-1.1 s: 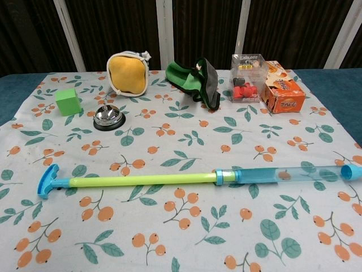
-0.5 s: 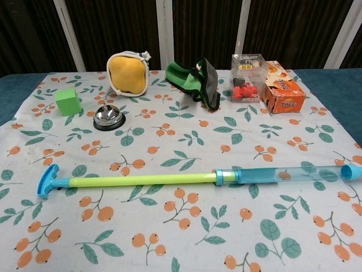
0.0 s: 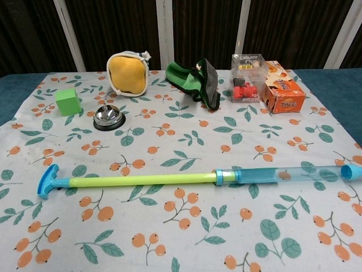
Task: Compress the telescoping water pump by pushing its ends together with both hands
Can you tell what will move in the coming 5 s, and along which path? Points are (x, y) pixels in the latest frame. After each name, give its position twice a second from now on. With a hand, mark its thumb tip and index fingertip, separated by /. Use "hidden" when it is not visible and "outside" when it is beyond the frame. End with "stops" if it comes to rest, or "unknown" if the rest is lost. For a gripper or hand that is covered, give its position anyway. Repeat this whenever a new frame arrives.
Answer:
left hand: outside outside outside outside outside outside outside outside (40, 176)/(45, 152) (56, 178)/(58, 161) (63, 182)/(63, 167)
right hand: outside (360, 183)/(337, 148) (352, 178)/(338, 155) (358, 181)/(347, 162) (357, 181)/(351, 167) (354, 182)/(346, 166) (352, 182)/(344, 165) (354, 181)/(350, 166) (357, 182)/(353, 166) stops

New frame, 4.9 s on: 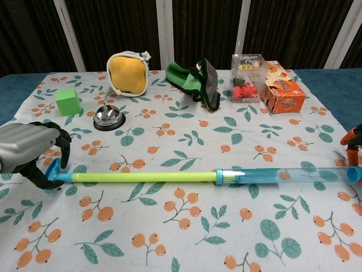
blue and green telescoping water pump: (209, 176) (209, 176) (209, 175) (208, 174) (206, 166) (199, 161) (195, 162) (195, 165) (197, 168) (196, 171) (191, 186)
left hand: (63, 182)/(63, 167) (66, 181)/(64, 169) (68, 180)/(67, 170) (70, 179)/(68, 170) (74, 173)/(72, 164) (77, 168)/(75, 159) (87, 167)/(85, 158) (98, 170)/(95, 160) (104, 173)/(102, 163) (105, 174)/(105, 157) (100, 181)/(115, 124)
right hand: (359, 183)/(354, 167) (359, 183)/(354, 167) (359, 183)/(354, 167) (356, 182)/(351, 165) (345, 173)/(341, 157) (327, 168)/(323, 152) (309, 172)/(305, 154) (299, 176)/(295, 158) (296, 179)/(292, 161) (295, 180)/(287, 155) (299, 180)/(274, 123)

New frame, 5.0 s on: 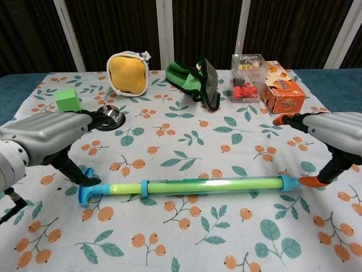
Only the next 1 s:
left hand: (100, 181)/(115, 124) (46, 156)/(62, 93) outside
right hand: (299, 180)/(274, 123) (356, 165)/(330, 107) outside

